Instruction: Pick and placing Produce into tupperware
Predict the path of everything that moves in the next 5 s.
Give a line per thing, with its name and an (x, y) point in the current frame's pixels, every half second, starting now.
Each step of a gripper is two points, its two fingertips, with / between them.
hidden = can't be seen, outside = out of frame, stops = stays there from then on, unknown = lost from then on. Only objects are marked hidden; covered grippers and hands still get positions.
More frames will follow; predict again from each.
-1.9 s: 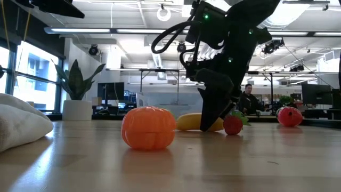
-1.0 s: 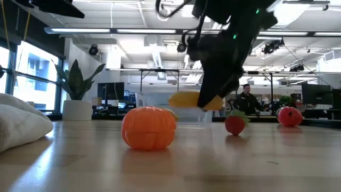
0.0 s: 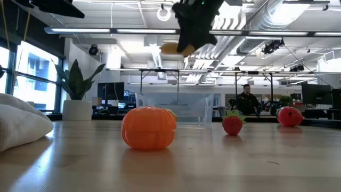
yellow toy banana: (177, 49) (182, 86) (186, 100) (184, 108) (186, 110) (189, 112) (190, 113) (190, 114) (190, 117) stops
clear plastic container: (175, 110) (175, 110) (175, 110) (177, 109) (180, 105) (180, 100) (178, 99) (179, 100) (179, 107) (180, 110) (180, 110)
light green toy vegetable: (159, 116) (159, 116) (159, 116) (159, 115) (160, 108) (170, 104) (175, 104) (176, 106) (178, 114) stops
robot's right gripper: (179, 54)/(184, 57) (184, 91)/(191, 93) (188, 104)/(195, 107) (185, 114)/(192, 116) (188, 116)/(195, 117) (187, 119)/(195, 120) (188, 118)/(195, 120) (187, 118)/(196, 120) (186, 113)/(194, 114) (185, 109)/(194, 111) (182, 85)/(190, 89)

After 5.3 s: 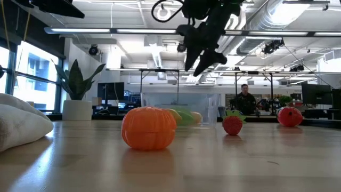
robot's right gripper: (186, 72)/(194, 77) (209, 77)/(219, 79) (229, 61)/(239, 62) (266, 66)/(277, 67) (289, 84)/(302, 87) (285, 90)/(298, 93) (277, 104)/(289, 106) (279, 103)/(290, 106) (279, 102)/(290, 106) (278, 101)/(297, 107) (275, 109)/(293, 115)

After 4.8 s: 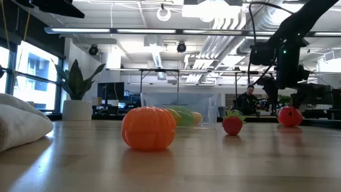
robot's right gripper: (276, 107)/(295, 112) (275, 111)/(292, 117) (277, 112)/(294, 118) (273, 115)/(289, 121) (274, 114)/(290, 120) (274, 114)/(290, 120) (274, 114)/(289, 120) (274, 114)/(288, 120) (274, 114)/(288, 120) (273, 114)/(285, 119) (271, 114)/(284, 119)

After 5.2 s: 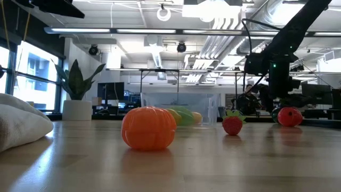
robot's right gripper: (272, 114)/(284, 118) (274, 114)/(283, 118) (269, 113)/(278, 117) (259, 113)/(270, 116) (264, 103)/(276, 107) (276, 95)/(290, 99) (267, 81)/(282, 86) (277, 90)/(294, 87) (274, 101)/(298, 101) (274, 111)/(300, 112) (276, 111)/(301, 112)

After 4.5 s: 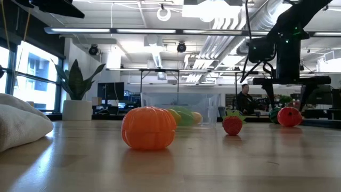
red toy tomato: (290, 117) (289, 117) (289, 117) (289, 117) (289, 117) (289, 117) (289, 117) (288, 116) (286, 115) (283, 114) (257, 87)
robot's right gripper: (274, 111)/(300, 112) (276, 111)/(301, 112) (277, 112)/(303, 112) (278, 114)/(304, 114) (277, 122)/(302, 124) (278, 123)/(303, 124) (277, 123)/(302, 125) (277, 123)/(302, 125) (278, 123)/(299, 125) (274, 121)/(294, 123) (249, 96)/(266, 99)

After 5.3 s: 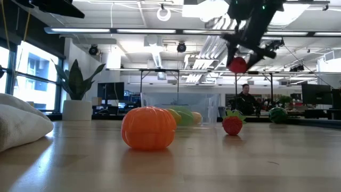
red toy tomato: (238, 66) (206, 71) (177, 81) (171, 94) (167, 103) (166, 107) (165, 110) stops
robot's right gripper: (228, 69)/(241, 74) (195, 64)/(207, 70) (170, 85)/(183, 88) (161, 103)/(174, 106) (159, 110)/(171, 112) (158, 116)/(170, 118) (158, 117)/(170, 119) (157, 117)/(171, 119) (159, 90)/(173, 94) (197, 34)/(208, 39) (242, 42)/(255, 43)

